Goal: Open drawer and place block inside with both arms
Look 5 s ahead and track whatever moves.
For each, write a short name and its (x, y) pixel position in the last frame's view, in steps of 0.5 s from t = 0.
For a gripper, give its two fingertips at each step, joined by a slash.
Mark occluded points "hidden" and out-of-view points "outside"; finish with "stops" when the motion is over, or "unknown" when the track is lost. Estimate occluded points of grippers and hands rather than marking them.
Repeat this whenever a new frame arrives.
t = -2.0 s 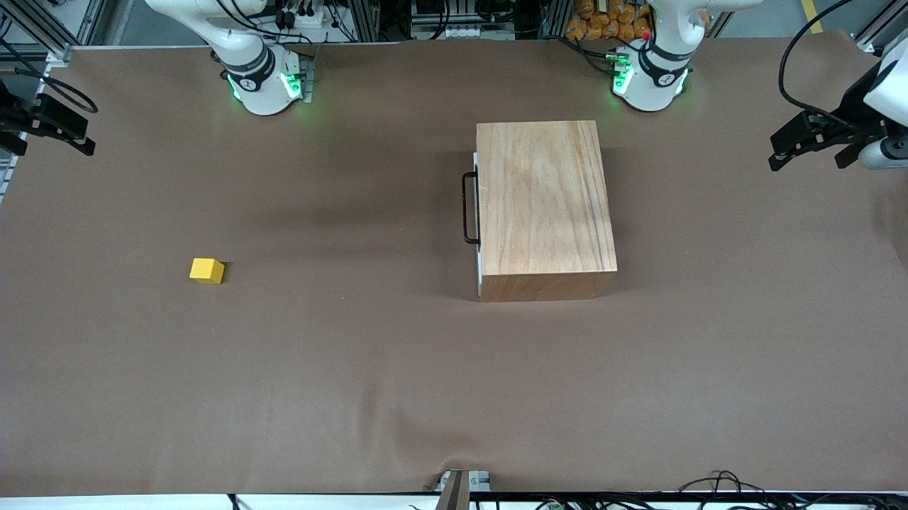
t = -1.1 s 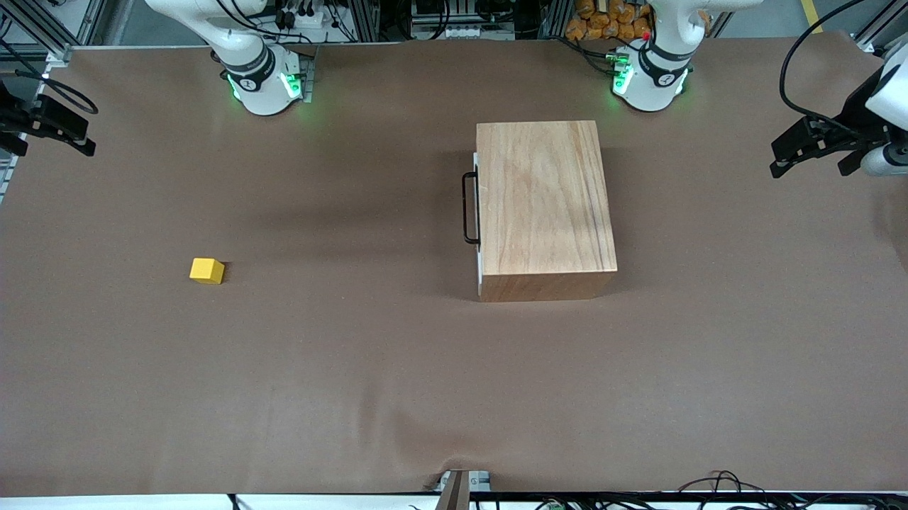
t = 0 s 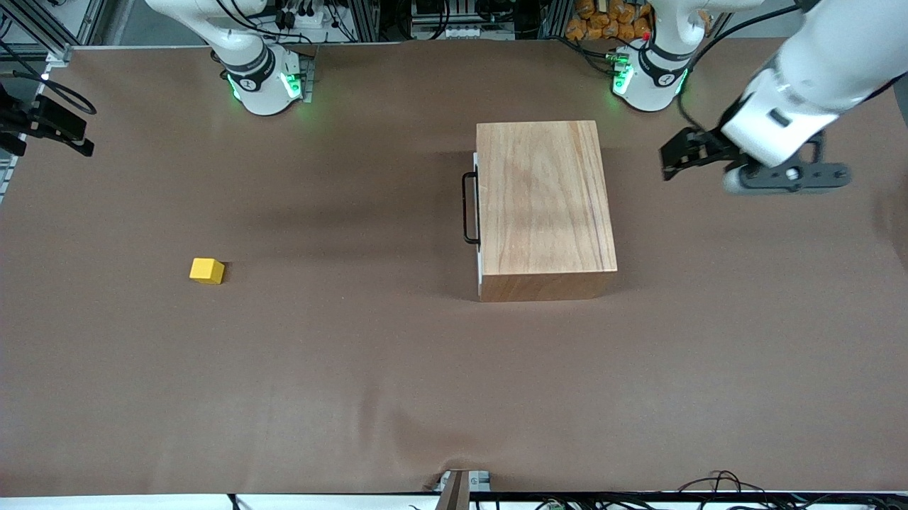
robot's left gripper: (670, 174)/(727, 174) (545, 183)/(598, 176) (462, 207)/(510, 197) (423, 206)/(466, 198) (417, 207)/(459, 198) (420, 210)/(460, 199) (425, 212)/(464, 204) (428, 210)/(466, 205) (429, 210)/(466, 205) (430, 211)/(466, 206) (413, 212)/(451, 209)

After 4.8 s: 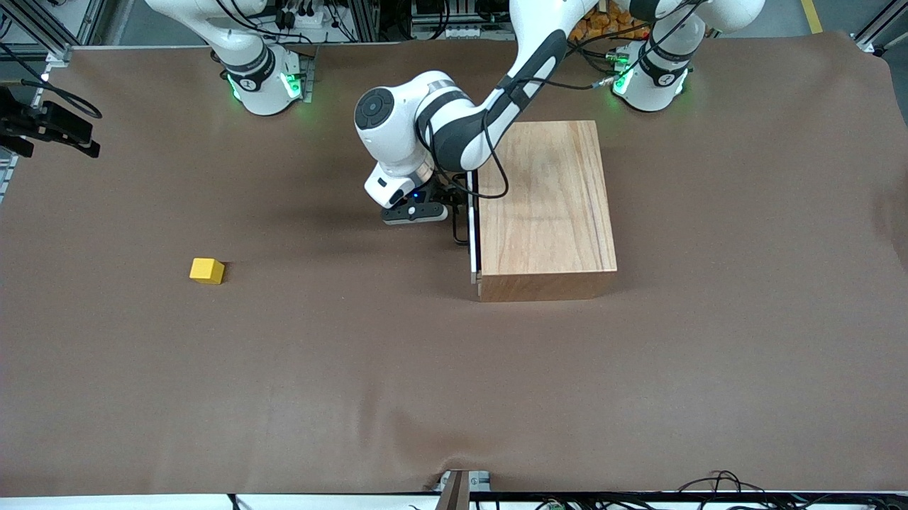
yellow block: (207, 271) (207, 271) (207, 271) (207, 271) (207, 271) (207, 271) (207, 271) (207, 271) (207, 271) (207, 271) (257, 257)
wooden drawer with black handle: (525, 208) (508, 208) (496, 209) (482, 209) (474, 208) stops
robot's left gripper: (418, 212)/(455, 209) (402, 208)/(440, 207) (382, 209)/(421, 210) (368, 203)/(407, 206) (353, 187)/(394, 192) (485, 187)/(540, 175) (686, 215)/(747, 198) (772, 206)/(836, 193) (785, 197)/(845, 187) (782, 187)/(843, 182) (772, 186)/(832, 182)
robot's right gripper: (34, 151)/(95, 151) (33, 151)/(95, 151) (33, 151)/(95, 151) (33, 151)/(95, 151) (41, 159)/(101, 159) (70, 183)/(125, 183) (136, 244)/(179, 246) (176, 266)/(212, 268) (189, 266)/(224, 267) (194, 267)/(215, 267) (189, 260)/(212, 257)

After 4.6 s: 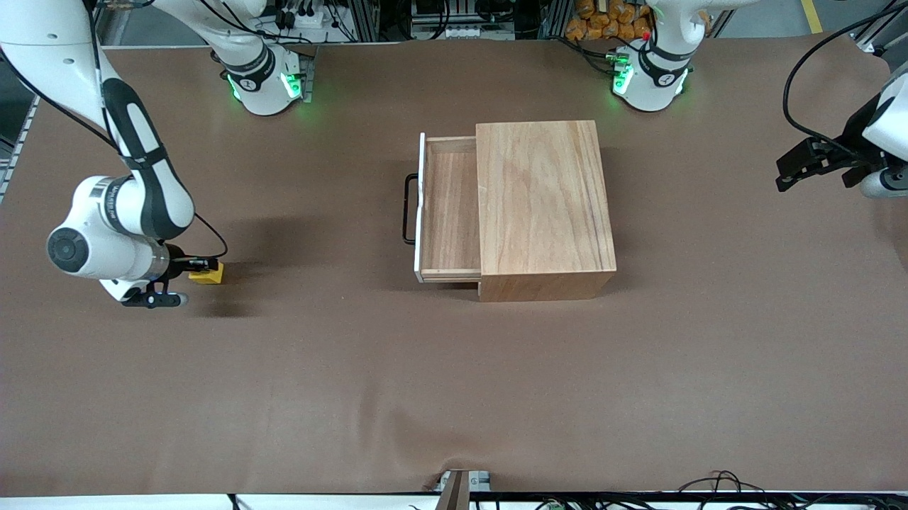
yellow block: (207, 271) (270, 253) (332, 236) (397, 220) (438, 213) stops
robot's left gripper: (782, 187)/(843, 182) (769, 185)/(830, 182) (771, 182)/(833, 178) (773, 181)/(835, 177) (774, 181)/(836, 177) (776, 181)/(838, 177) (778, 173)/(841, 169) (782, 168)/(845, 163) stops
robot's right gripper: (192, 265)/(213, 265) (205, 260)/(229, 256) (306, 236)/(332, 235) (394, 209)/(420, 206) (425, 207)/(450, 204) (430, 204)/(456, 203) (412, 210)/(457, 209) (296, 245)/(343, 257) (153, 256)/(204, 268) (44, 182)/(101, 193) (60, 153)/(112, 163)

